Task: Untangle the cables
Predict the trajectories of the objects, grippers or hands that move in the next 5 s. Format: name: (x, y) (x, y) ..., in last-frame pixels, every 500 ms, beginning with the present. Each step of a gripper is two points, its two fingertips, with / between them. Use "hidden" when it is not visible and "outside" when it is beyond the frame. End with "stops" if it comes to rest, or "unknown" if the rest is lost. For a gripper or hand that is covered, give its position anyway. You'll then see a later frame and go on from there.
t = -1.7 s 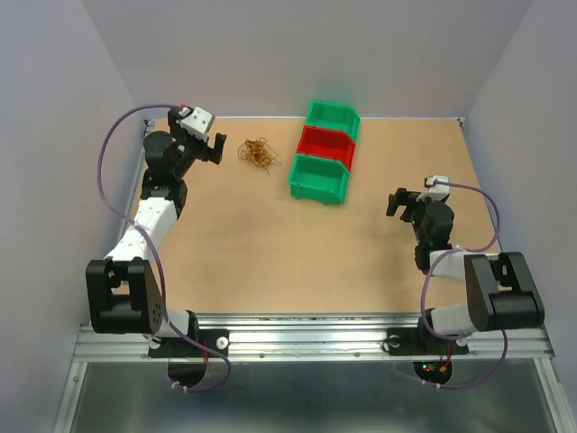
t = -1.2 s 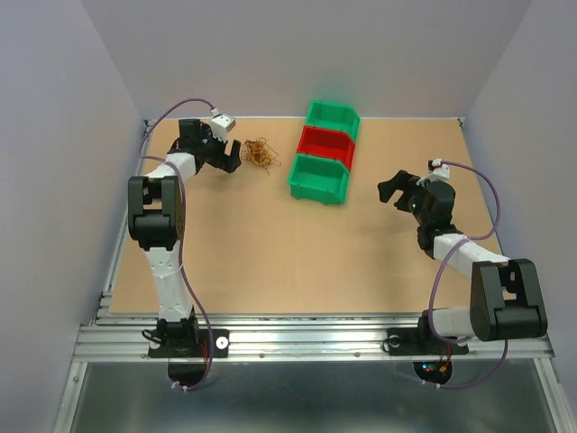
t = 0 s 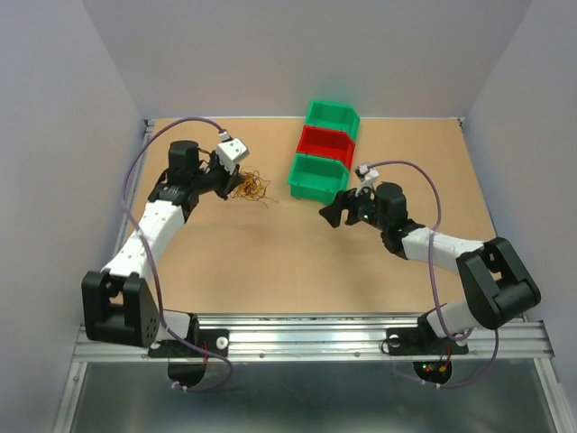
tangle of orange wires: (251, 187) (255, 208) (256, 223) (249, 214) (227, 200) (234, 195) (240, 212) (247, 225) (249, 209) (248, 207) (246, 193)
thin yellow wire: (252, 188) (256, 209) (256, 224) (252, 216) (255, 209) (278, 204) (262, 218) (246, 230) (246, 225) (248, 219) (248, 203)
thin dark brown wire: (249, 186) (254, 207) (255, 222) (249, 213) (229, 204) (236, 198) (242, 212) (247, 224) (250, 210) (248, 208) (245, 192)
robot's left gripper: (244, 178)/(244, 179) (244, 211)/(245, 213) (249, 214)/(250, 215) (247, 210)/(247, 211) (168, 182)/(169, 183) (169, 176)/(171, 177) (237, 199)/(238, 200) (237, 189)/(238, 190) (226, 145)/(227, 147) (233, 141)/(234, 143) (233, 150)/(234, 151)
robot's right gripper: (319, 210)/(337, 201) (297, 229)/(311, 211) (268, 239)/(279, 215) (260, 218)/(260, 217) (317, 216)/(317, 216) (363, 211)/(364, 211) (286, 235)/(306, 215) (245, 234)/(257, 209) (231, 241)/(239, 217) (246, 248)/(252, 220) (249, 243)/(257, 214)

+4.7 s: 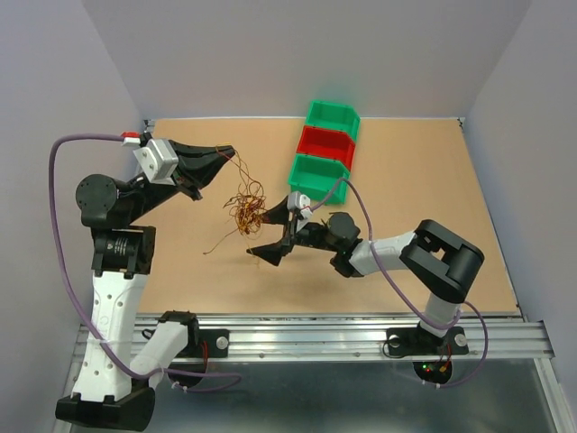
tangle of orange wires: (247, 207) (245, 187) (243, 191) (229, 156) (199, 152) (202, 152) (216, 176) (240, 221) (247, 233) stops
thin yellow wire: (249, 216) (247, 197) (244, 201) (249, 189) (288, 187) (338, 201) (344, 212) (331, 231) (317, 200) (316, 197) (319, 192)
thin dark brown wire: (247, 207) (244, 185) (242, 189) (231, 161) (200, 155) (205, 155) (216, 177) (240, 219) (247, 231) stops
robot's left gripper: (233, 146)/(234, 148) (232, 153)/(233, 155) (233, 157)/(234, 158) (175, 83)/(177, 84) (122, 89)/(124, 88) (121, 95)/(123, 95) (152, 123)/(154, 123) (180, 145)/(212, 166) (257, 165)/(274, 195) (281, 188)/(293, 216) (300, 203)/(307, 222)
robot's right gripper: (247, 247)/(253, 217) (250, 243)/(258, 214) (245, 220)/(247, 215) (270, 229)/(270, 229) (377, 212)/(377, 212) (421, 212)/(421, 212) (413, 213)/(413, 213) (383, 214)/(383, 214) (343, 187)/(343, 187) (340, 176)/(340, 176) (341, 175)/(341, 175)

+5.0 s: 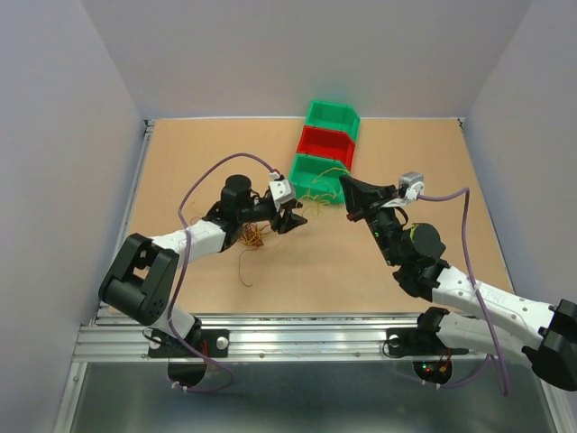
tangle of orange wires: (247, 233) (249, 233) (247, 232) (247, 231) (247, 231) (247, 231) (247, 231) (247, 231) (246, 229) (248, 217) (261, 187)
thin yellow wire: (319, 192) (339, 182) (392, 170) (335, 163) (340, 133) (337, 122) (330, 117) (324, 114) stops
thin dark brown wire: (247, 231) (249, 232) (247, 230) (247, 230) (247, 230) (247, 230) (247, 230) (247, 230) (246, 228) (248, 217) (261, 187)
robot's left gripper: (302, 204)/(307, 220) (304, 202)/(304, 202) (274, 187)/(274, 187) (270, 183)/(270, 183) (269, 184)/(269, 184) (269, 184)/(269, 184) (268, 183)/(268, 183) (268, 183)/(268, 183) (266, 179)/(266, 179) (266, 170)/(266, 170) (261, 106)/(261, 106)
robot's right gripper: (342, 175)/(342, 175) (371, 166)/(371, 166) (410, 163)/(410, 163) (360, 142)/(360, 142) (354, 105)/(354, 105) (352, 93)/(352, 93) (336, 106)/(336, 106) (327, 102)/(346, 106) (315, 138)/(337, 134) (267, 223)/(277, 201) (242, 228)/(250, 211)

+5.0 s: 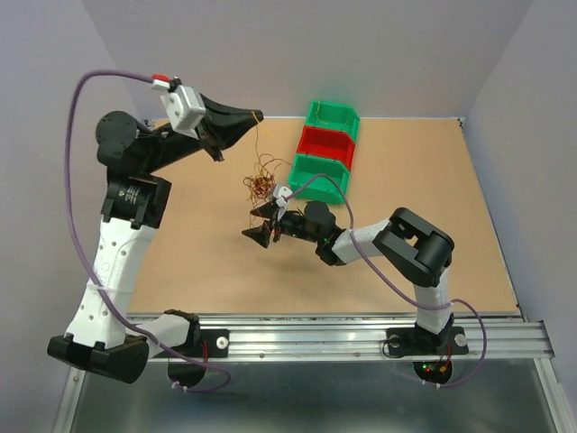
tangle of orange wires: (261, 186) (260, 197) (252, 197) (253, 211) (248, 213) (270, 206) (275, 209) (276, 208) (272, 204) (269, 200) (269, 196)
thin dark brown wire: (261, 187) (260, 195) (252, 199) (253, 209) (248, 211) (272, 202) (278, 205) (279, 205) (275, 201) (272, 197) (269, 196)
robot's left gripper: (263, 113)/(263, 113) (255, 100)/(255, 100) (255, 125)/(255, 125) (266, 133)/(266, 133) (270, 123)/(271, 125) (249, 144)/(268, 168) (261, 170)/(271, 197) (263, 184)/(271, 205) (277, 199)/(278, 202) (256, 189)/(256, 189) (245, 179)/(245, 179)
robot's right gripper: (242, 228)/(251, 210) (261, 234)/(268, 223) (260, 235)/(271, 209) (253, 210)/(259, 197) (257, 209)/(257, 209) (282, 194)/(282, 194) (287, 196)/(287, 196) (285, 198)/(285, 198) (282, 201)/(282, 201) (323, 204)/(323, 204) (381, 212)/(381, 212)

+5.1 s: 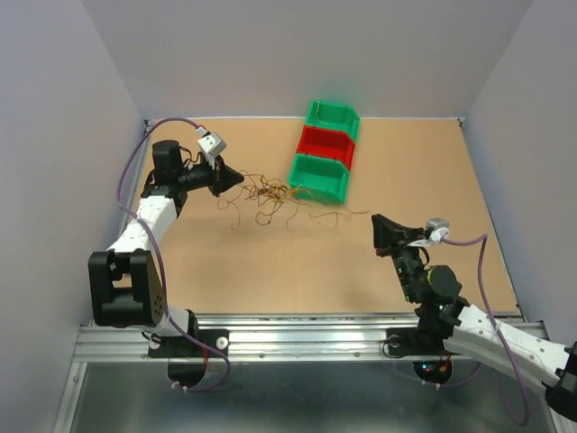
tangle of orange wires: (269, 196) (278, 212) (268, 220) (262, 220) (260, 199) (262, 182) (267, 188) (261, 192) (286, 206) (292, 199) (253, 190)
thin dark brown wire: (269, 196) (279, 212) (265, 221) (261, 222) (262, 202) (265, 187) (269, 193) (265, 195) (302, 211) (359, 212) (377, 213)
robot's left gripper: (243, 177)/(243, 177) (263, 190)/(263, 190) (267, 202)/(267, 202) (262, 187)/(262, 187) (241, 120)/(241, 120) (252, 140)/(252, 140) (268, 152)/(268, 152) (255, 148)/(255, 148) (187, 116)/(187, 116) (185, 119)/(185, 119) (96, 95)/(96, 95)
robot's right gripper: (373, 213)/(377, 213) (290, 227)/(306, 210) (272, 207)/(280, 198) (271, 210)/(272, 210) (269, 250)/(272, 243) (271, 237)/(287, 211) (259, 196)/(278, 177) (269, 188)/(269, 188) (308, 223)/(308, 223) (380, 214)/(380, 214) (402, 215)/(402, 215)

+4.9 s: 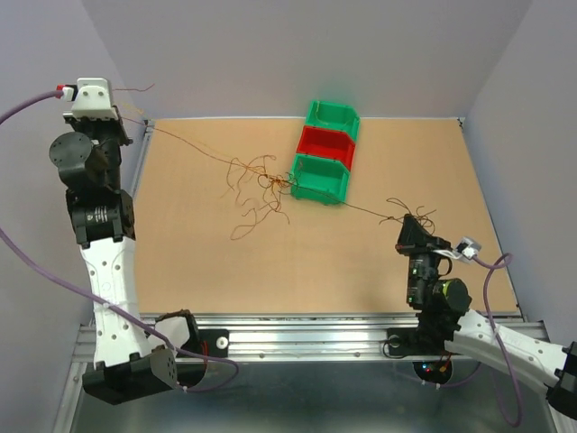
tangle of orange wires: (254, 183) (251, 210) (260, 239) (278, 249) (278, 249) (278, 249) (278, 248) (275, 243) (256, 223) (252, 218) (252, 218)
thin dark brown wire: (383, 211) (359, 216) (339, 227) (323, 213) (311, 200) (309, 194) (320, 180) (343, 160) (346, 149) (335, 144) (326, 143)
robot's left gripper: (106, 99)/(106, 99) (137, 107)/(137, 107) (179, 125)/(201, 144) (253, 167)/(269, 193) (294, 195)/(300, 226) (305, 210)/(305, 210) (303, 209)/(303, 209) (297, 204)/(297, 204) (245, 168)/(245, 168) (239, 166)/(239, 166) (240, 166)/(240, 166)
robot's right gripper: (408, 213)/(408, 213) (383, 214)/(383, 214) (358, 220)/(358, 220) (327, 197)/(327, 197) (307, 179)/(307, 179) (302, 179)/(302, 179) (326, 159)/(326, 159) (363, 134)/(364, 134) (352, 133)/(353, 133) (338, 137)/(339, 137) (322, 138)/(341, 139)

